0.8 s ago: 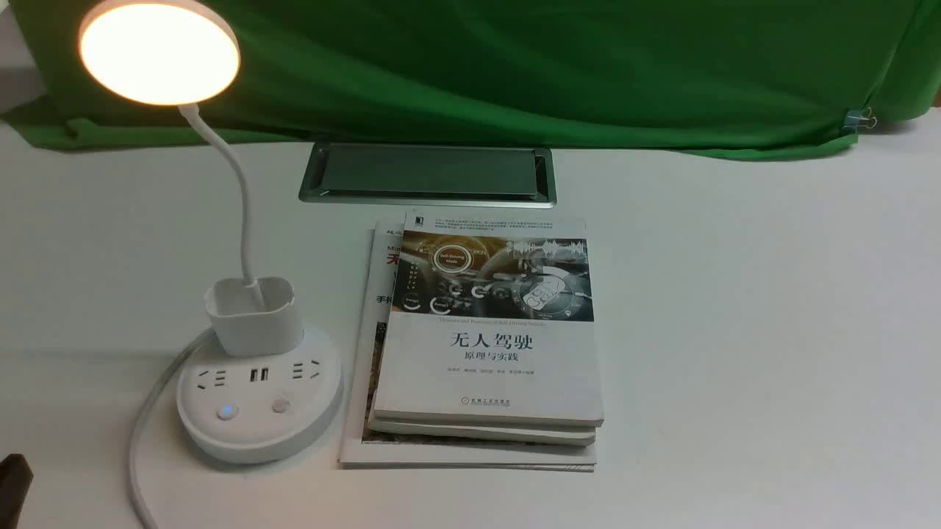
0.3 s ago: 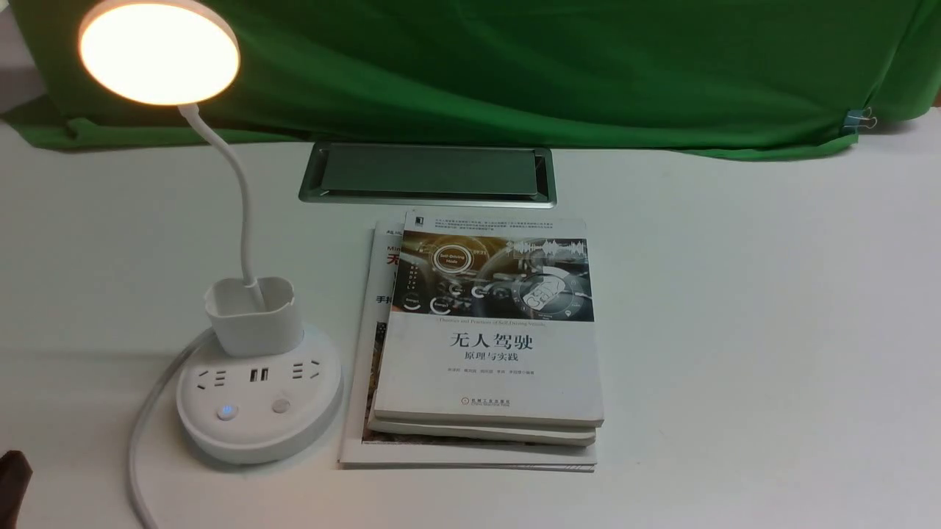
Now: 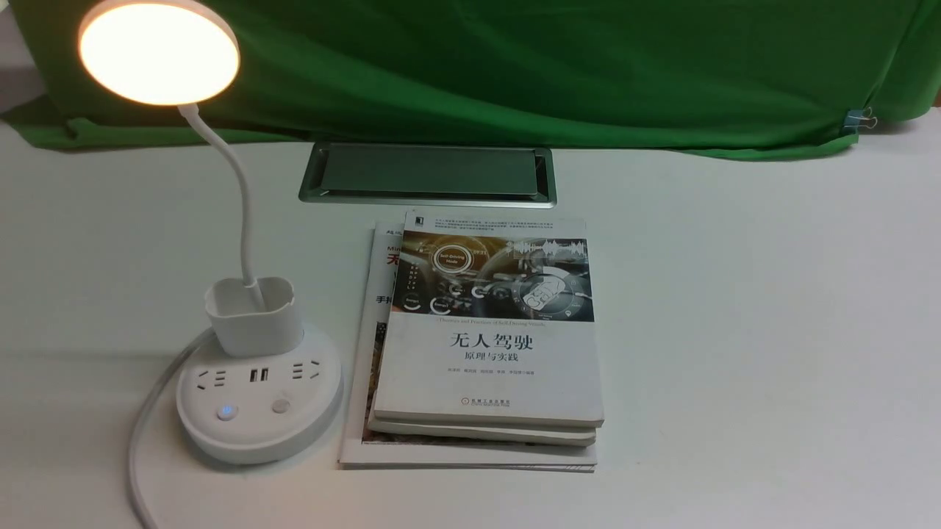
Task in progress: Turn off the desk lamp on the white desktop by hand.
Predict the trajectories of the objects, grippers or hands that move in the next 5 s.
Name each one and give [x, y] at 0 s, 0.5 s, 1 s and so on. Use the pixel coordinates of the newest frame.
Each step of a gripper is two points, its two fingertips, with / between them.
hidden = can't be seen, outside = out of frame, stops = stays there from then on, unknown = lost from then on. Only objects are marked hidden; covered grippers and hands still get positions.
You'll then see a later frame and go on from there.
robot's left gripper: outside outside [74, 309]/[88, 306] [239, 368]/[250, 370] [287, 397]/[288, 397] [287, 374]/[289, 375] [284, 389]/[286, 390] [278, 415]/[279, 416] [273, 378]/[275, 378] [280, 402]/[281, 402] [181, 178]/[182, 178]

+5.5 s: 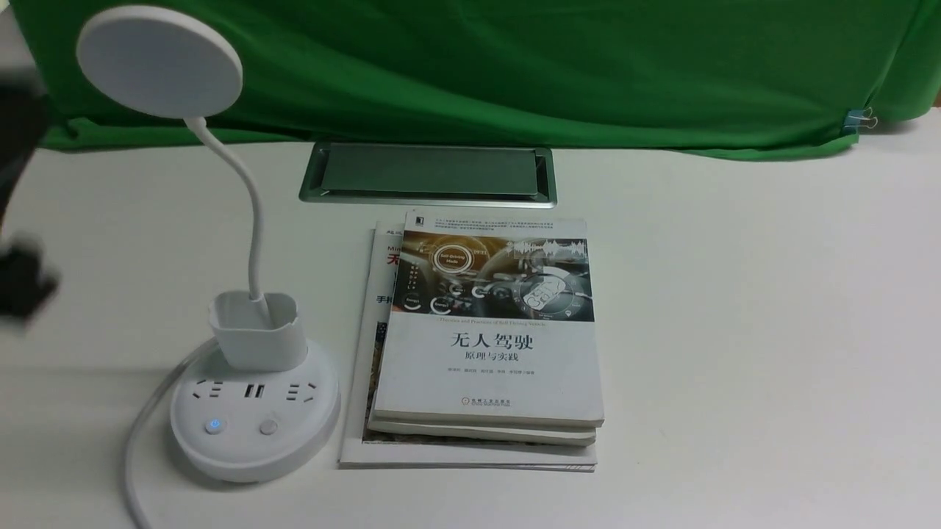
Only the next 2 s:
robot's left gripper: [17, 116]/[19, 117] [41, 460]/[42, 460] [44, 471]/[48, 471] stops

